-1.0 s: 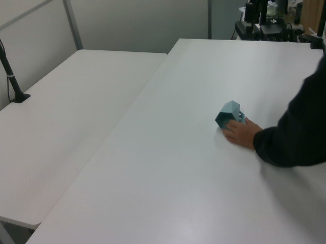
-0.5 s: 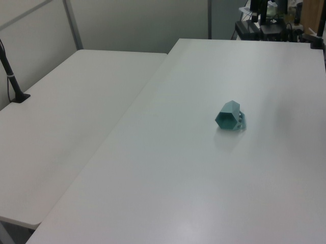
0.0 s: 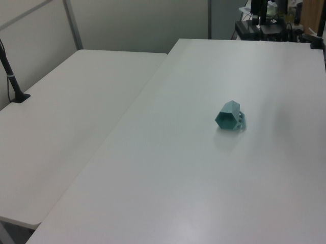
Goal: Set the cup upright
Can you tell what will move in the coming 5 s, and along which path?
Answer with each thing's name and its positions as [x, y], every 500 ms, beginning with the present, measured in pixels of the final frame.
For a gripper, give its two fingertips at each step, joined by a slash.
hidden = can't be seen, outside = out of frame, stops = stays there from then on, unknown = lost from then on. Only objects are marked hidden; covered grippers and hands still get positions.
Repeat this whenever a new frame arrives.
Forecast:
gripper: [261, 17]/[255, 25] [251, 27]/[243, 40] [236, 58]/[229, 80] [227, 85]/[223, 110] [224, 101]/[219, 125] [227, 101]/[220, 124] [229, 99]/[221, 121] [230, 98]/[223, 119] [228, 105]/[227, 110] [228, 105]/[227, 108] [229, 101]/[228, 103]

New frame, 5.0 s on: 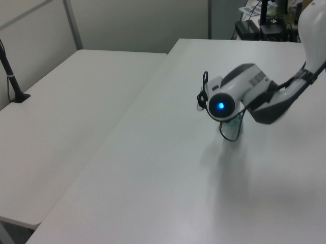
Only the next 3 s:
teal hexagonal cup: [230, 112] [228, 97] [224, 93] [223, 100] stops
gripper: [229, 102]/[228, 104] [232, 81]/[231, 82] [226, 84]/[225, 84] [226, 91]/[225, 91] [228, 95]/[227, 96] [237, 91]/[227, 97] [234, 68]/[220, 75]

